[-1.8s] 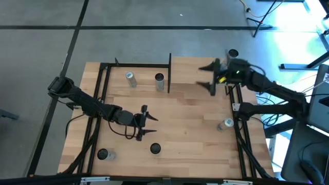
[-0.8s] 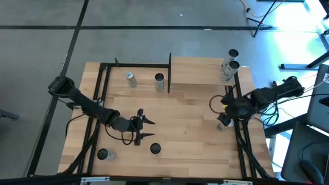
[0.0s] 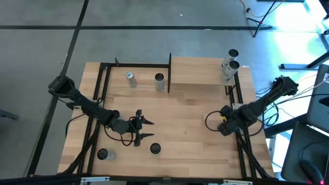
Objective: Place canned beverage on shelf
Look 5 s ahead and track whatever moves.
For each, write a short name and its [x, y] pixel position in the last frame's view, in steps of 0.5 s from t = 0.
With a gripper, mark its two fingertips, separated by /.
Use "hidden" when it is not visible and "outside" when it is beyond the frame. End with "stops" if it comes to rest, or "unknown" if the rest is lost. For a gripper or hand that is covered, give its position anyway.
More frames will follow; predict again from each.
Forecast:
teal and white beverage can: hidden hidden [201, 129] hidden hidden [192, 130] [192, 130] hidden hidden [191, 135] [190, 135]
robot's right gripper: [223, 128]/[232, 120] [222, 129]/[225, 123] [201, 129]/[201, 122] [197, 130]/[193, 124] [195, 134]/[190, 125] [198, 133]/[197, 120] [193, 128]/[199, 118] [190, 133]/[195, 122] [191, 133]/[194, 125] [195, 134]/[195, 127] [191, 137]/[189, 130]

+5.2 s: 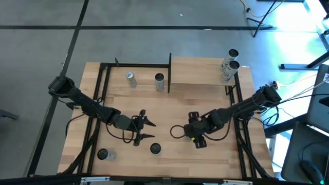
teal and white beverage can: [189, 136] hidden hidden hidden [200, 89] [207, 77] [212, 70] [215, 65] [216, 64] stops
robot's left gripper: [156, 127]/[155, 136] [156, 127]/[155, 136] [156, 127]/[155, 136] [156, 127]/[154, 136] [155, 129]/[153, 139] [153, 134]/[150, 143] [153, 130]/[152, 139] stops
robot's right gripper: [191, 138]/[189, 128] [189, 137]/[189, 126] [189, 138]/[190, 128] [194, 125]/[193, 117] [203, 92]/[204, 85] [210, 78]/[211, 72] [214, 70]/[216, 64] [215, 65]/[218, 60] [216, 65]/[219, 59] [215, 64]/[219, 56] [212, 57]/[216, 49]

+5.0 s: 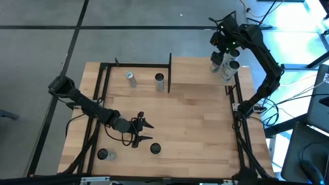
robot's left gripper: [154, 128]/[153, 138] [155, 120]/[155, 129] [150, 100]/[152, 109] [144, 80]/[149, 89] [134, 69]/[142, 78] [125, 66]/[134, 74] [126, 69]/[135, 76] [127, 72]/[134, 79] [129, 75]/[134, 80] [135, 84]/[139, 88] [156, 99]/[158, 105]
robot's right gripper: [212, 57]/[216, 49] [188, 84]/[188, 74] [183, 107]/[182, 97] [179, 111]/[177, 100] [184, 114]/[181, 104] [182, 115]/[181, 105] [183, 115]/[181, 105] [183, 115]/[180, 105] [182, 114]/[180, 104] [181, 114]/[179, 104] [181, 130]/[178, 121]

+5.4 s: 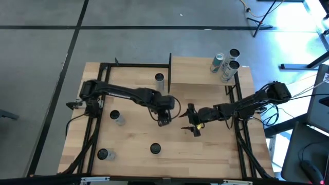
robot's left gripper: [165, 111]/[167, 117] [165, 113]/[167, 121] [161, 106]/[163, 115] [157, 100]/[160, 109] [163, 106]/[166, 115] [162, 109]/[164, 117] [160, 110]/[162, 118] [157, 117]/[159, 125] [160, 103]/[164, 111] [160, 109]/[163, 117] [159, 114]/[162, 122]
robot's right gripper: [181, 128]/[179, 118] [180, 128]/[178, 118] [181, 131]/[178, 122] [176, 138]/[172, 129] [172, 134]/[169, 124] [172, 133]/[170, 123] [172, 131]/[170, 122] [174, 125]/[174, 115] [172, 135]/[169, 126] [172, 131]/[170, 121] [173, 123]/[173, 113]

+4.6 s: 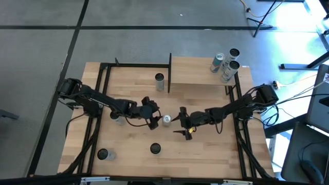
silver beverage can: [167, 121] [167, 120] [167, 120] [167, 120] [167, 120] [169, 118] [183, 106] [206, 85] [209, 78] [210, 75] [211, 73]
robot's left gripper: [160, 110]/[162, 118] [158, 114]/[160, 122] stops
robot's right gripper: [172, 130]/[171, 120] [174, 123]/[174, 113] [168, 123]/[169, 112] [164, 122]/[165, 112] [164, 123]/[165, 113] [164, 120]/[164, 113] [181, 106]/[183, 98] [203, 85]/[205, 79] [208, 75]/[212, 69] [208, 73]/[212, 68] [208, 71]/[212, 66]

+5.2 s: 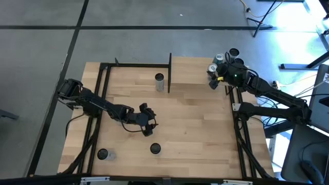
robot's right gripper: [208, 71]/[213, 65] [208, 71]/[213, 65] [208, 70]/[213, 65] [209, 70]/[217, 62] [209, 68]/[217, 60] [203, 70]/[211, 61] [200, 78]/[205, 69] [204, 76]/[208, 67] [208, 76]/[212, 68] [206, 76]/[211, 68] [187, 95]/[192, 84]

